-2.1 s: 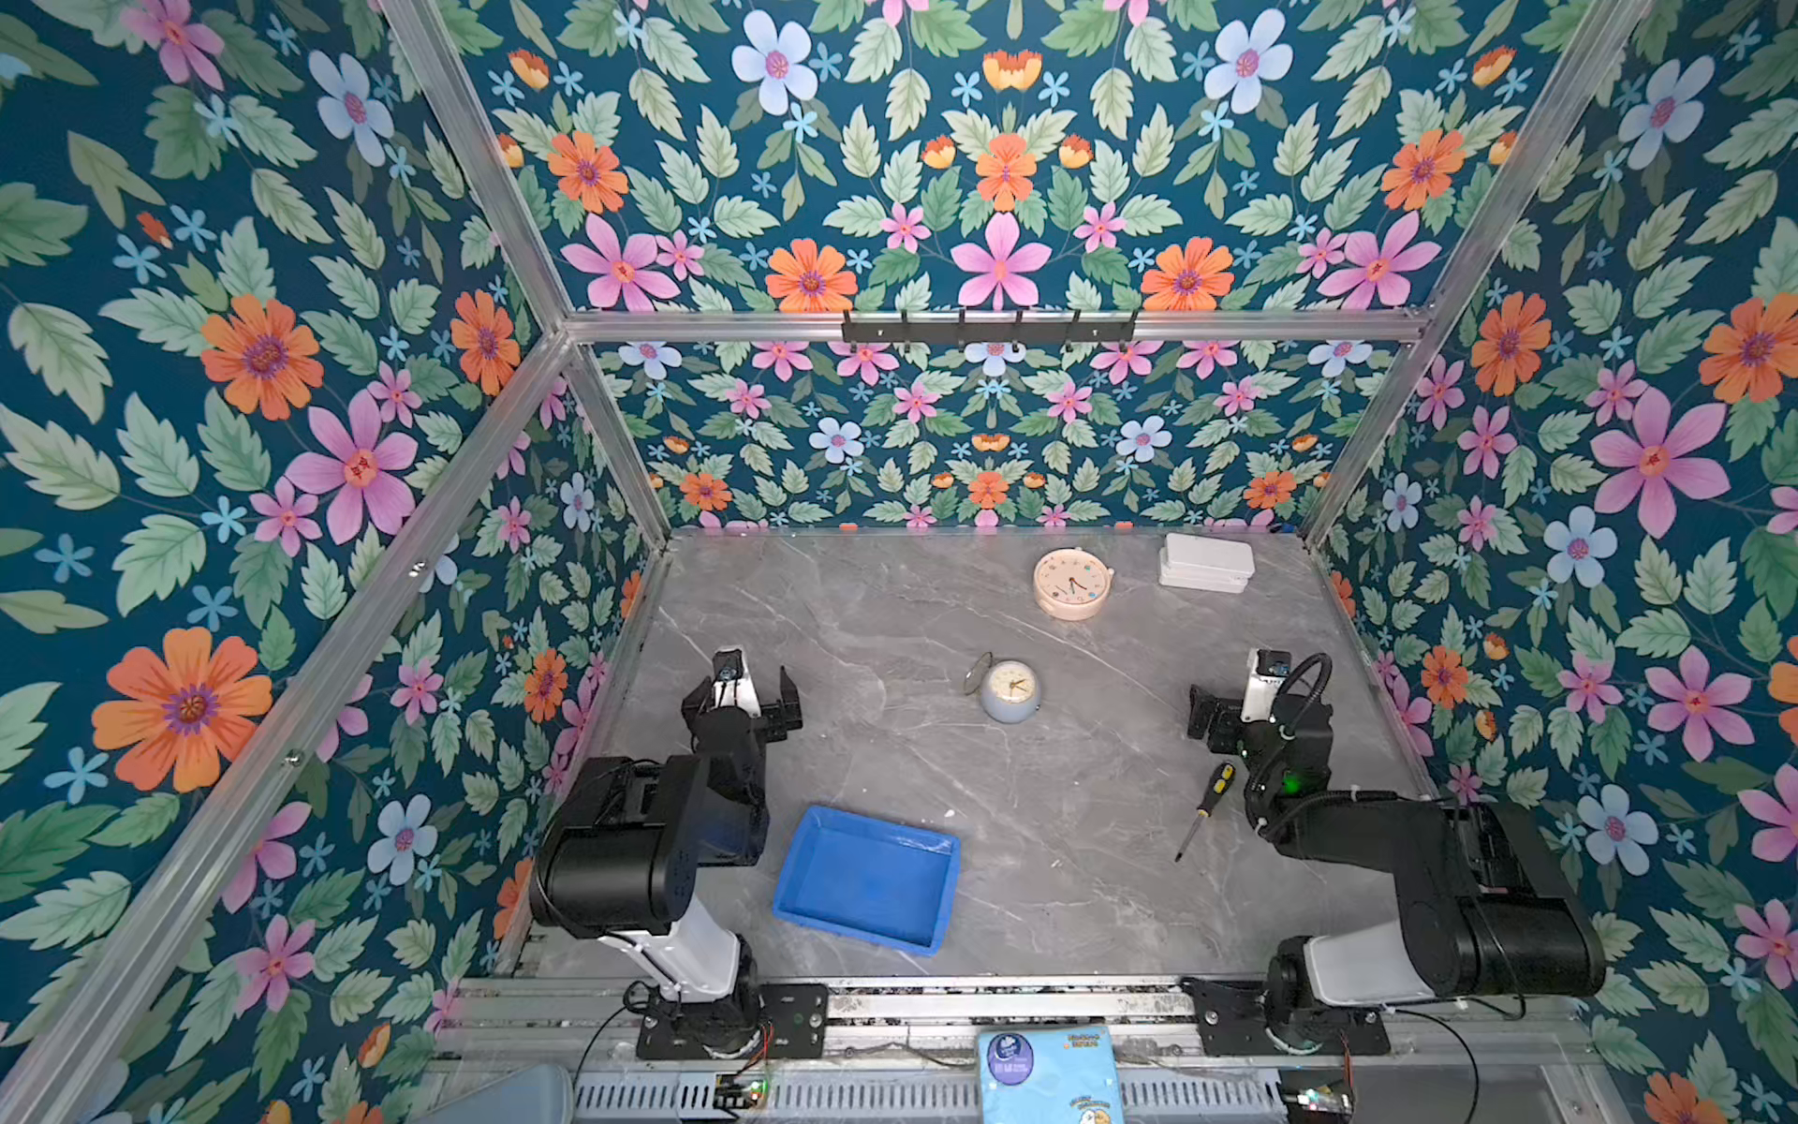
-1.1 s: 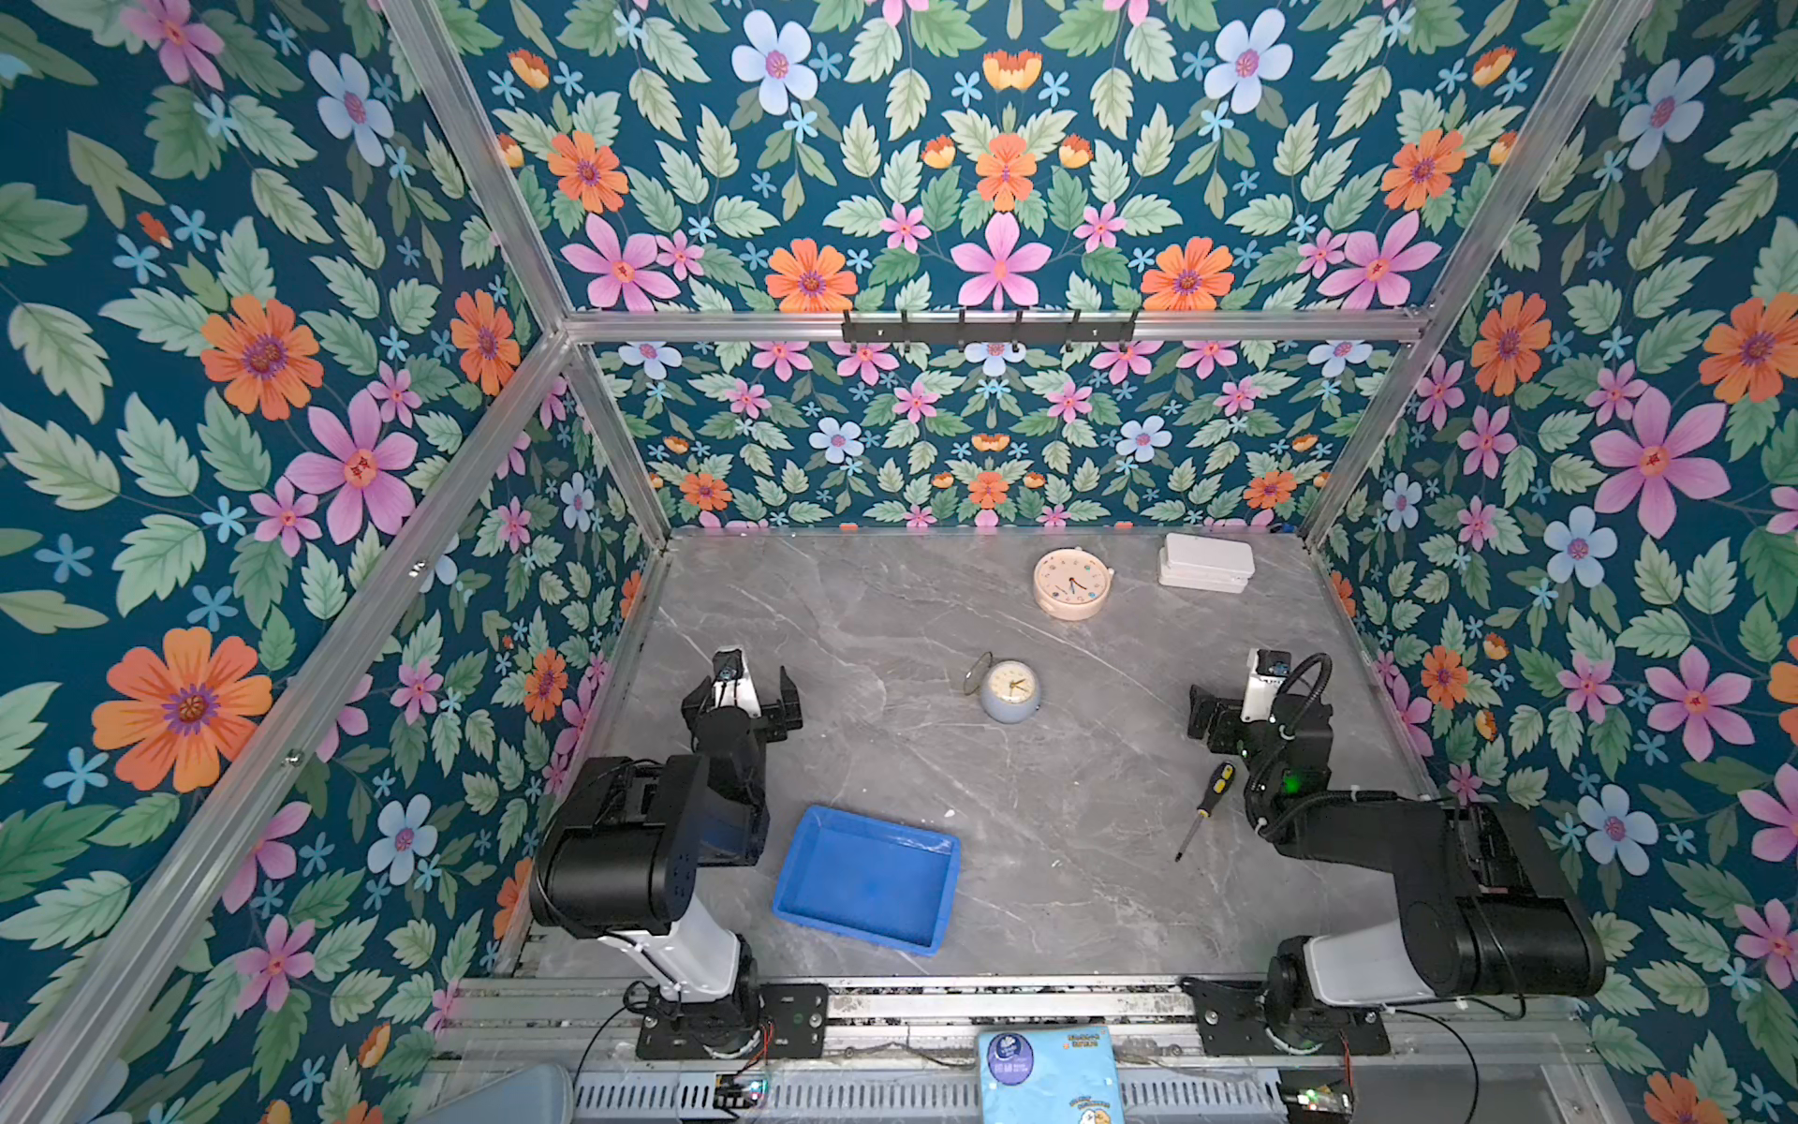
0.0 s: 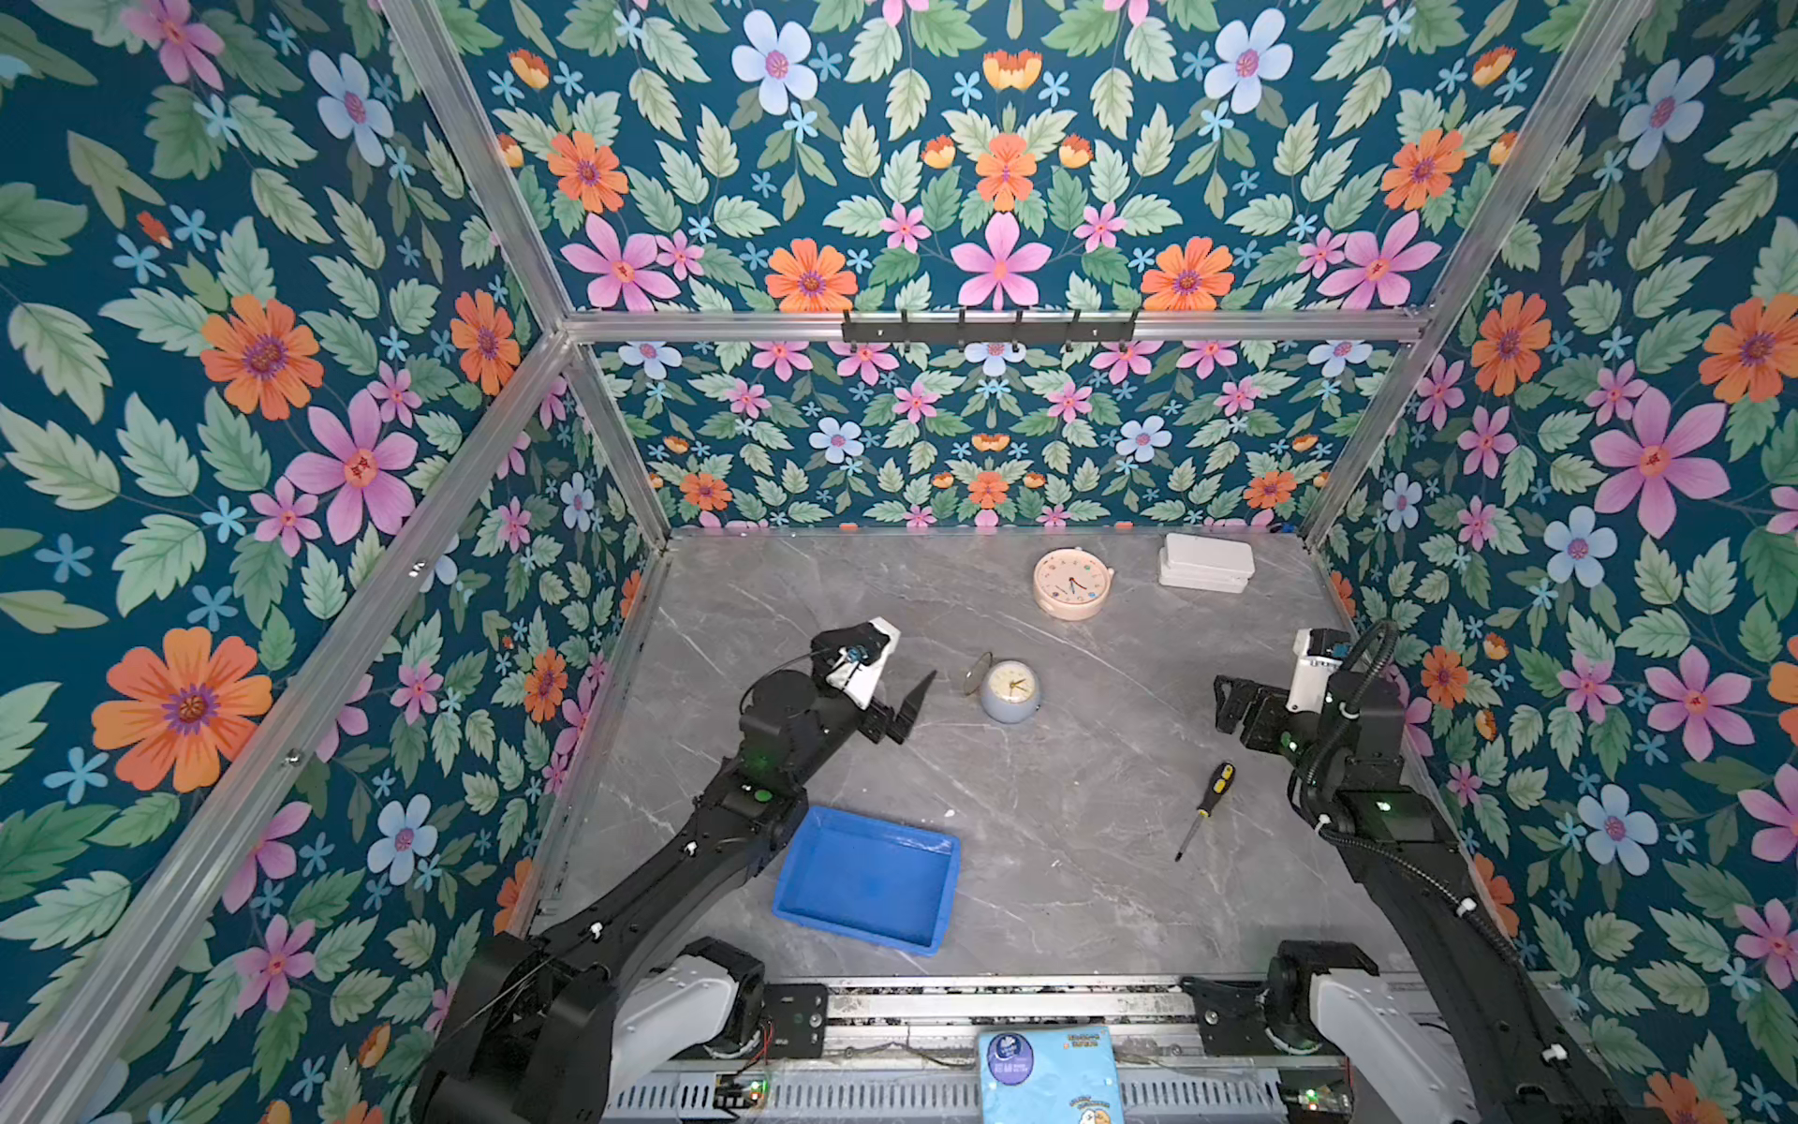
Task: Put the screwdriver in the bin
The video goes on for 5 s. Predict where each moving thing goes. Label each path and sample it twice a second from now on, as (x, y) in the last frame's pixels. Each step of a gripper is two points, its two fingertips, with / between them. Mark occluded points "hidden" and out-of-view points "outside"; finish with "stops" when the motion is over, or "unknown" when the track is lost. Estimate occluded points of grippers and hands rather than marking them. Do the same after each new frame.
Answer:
black and yellow screwdriver: (1205, 809) (1205, 809) (1205, 809) (1206, 810) (1207, 811) (1188, 778) (1156, 722) (1093, 697) (1065, 694) stops
left gripper: (882, 635)/(935, 672) (1017, 712)/(1038, 760) (1064, 752)/(1080, 800) (1070, 758)/(1087, 806) (1070, 757)/(1087, 806) (1062, 748)/(1084, 781) (1048, 736)/(1080, 739) (1047, 691)/(1086, 710) (1052, 682)/(1078, 699) stops
right gripper: (1219, 725)/(1217, 677) (1223, 767)/(1212, 728) (1240, 781)/(1205, 753) (1243, 789)/(1206, 763) (1234, 783)/(1212, 768) (1201, 751)/(1186, 733) (1151, 701)/(1139, 673) (1082, 673)/(1071, 654) (1052, 669)/(1043, 652) stops

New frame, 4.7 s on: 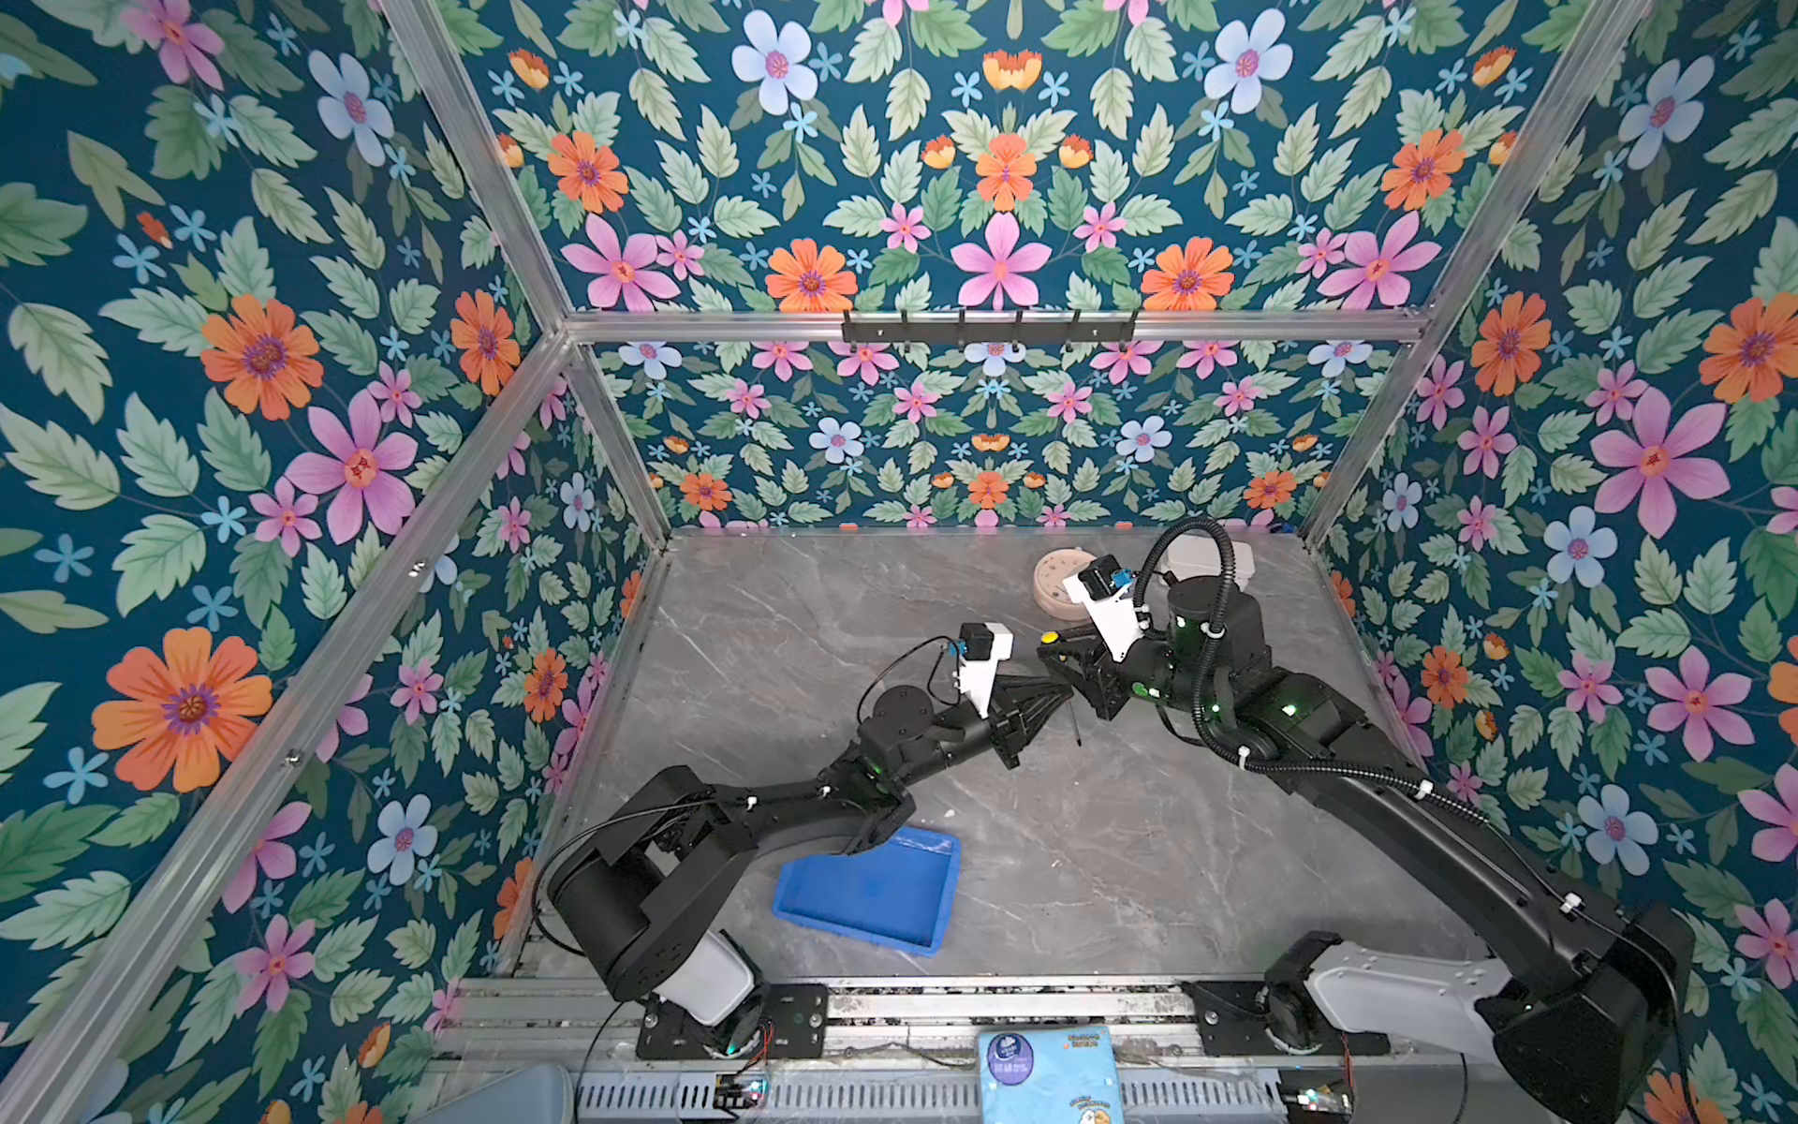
black and yellow screwdriver: (1065, 688) (1059, 686) (1048, 683) (970, 681) (898, 720) (868, 812) (855, 861) (859, 869) stops
left gripper: (1065, 683)/(1073, 691) (1062, 680)/(1070, 688) (1050, 680)/(1059, 686) (969, 675)/(979, 681) (894, 714)/(906, 715) (860, 810)/(872, 803) (842, 854)/(863, 841) (841, 845)/(878, 821) (840, 836)/(893, 802) (797, 753)/(862, 731) (748, 673)/(824, 665)
right gripper: (1051, 666)/(1039, 649) (1045, 666)/(1037, 646) (1040, 687)/(1055, 628) (1023, 701)/(1051, 632) (995, 735)/(1024, 665) (968, 795)/(986, 723) (969, 819)/(981, 746) (974, 808)/(988, 735) (979, 797)/(996, 724) (1039, 739)/(1049, 695) (1108, 689)/(1111, 672)

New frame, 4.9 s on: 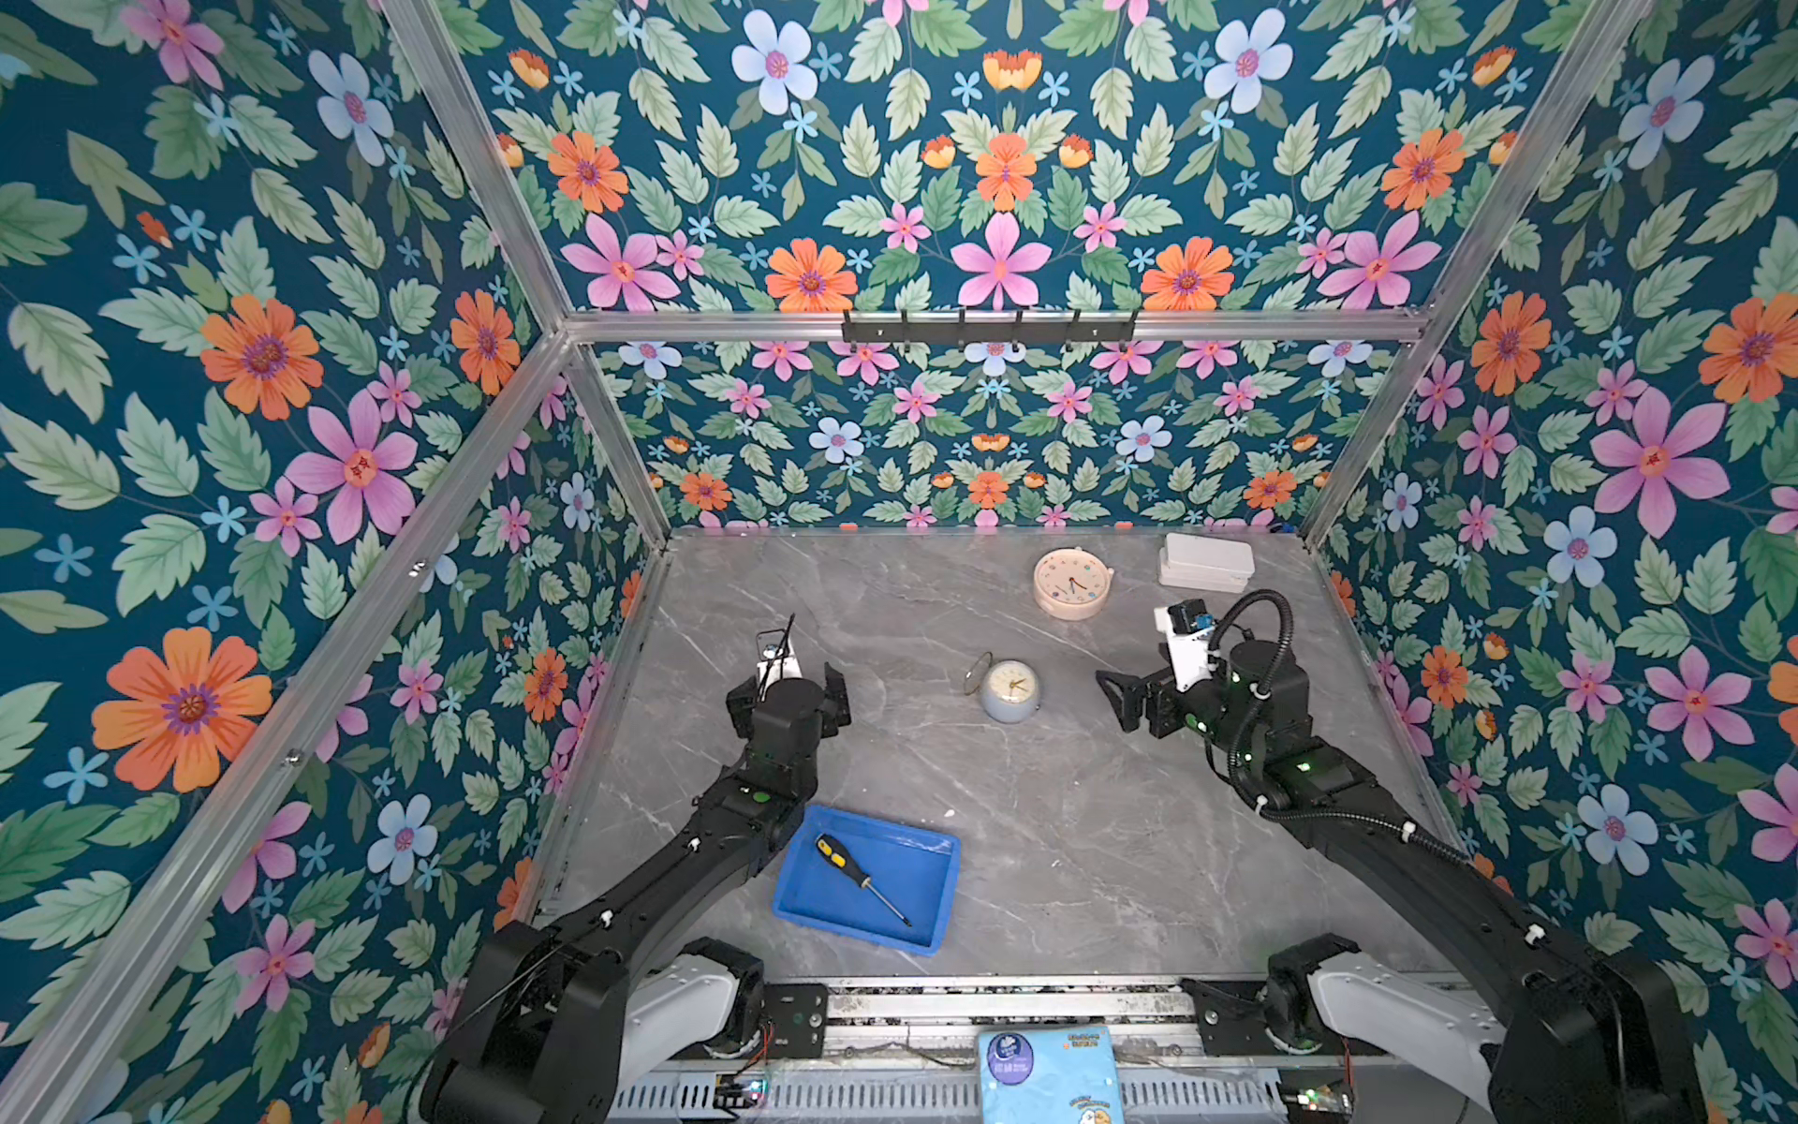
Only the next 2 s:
left gripper: (753, 672)/(829, 663) (728, 681)/(804, 673) (705, 685)/(781, 675) stops
right gripper: (1098, 683)/(1101, 669) (1147, 714)/(1151, 684) (1187, 736)/(1192, 693) stops

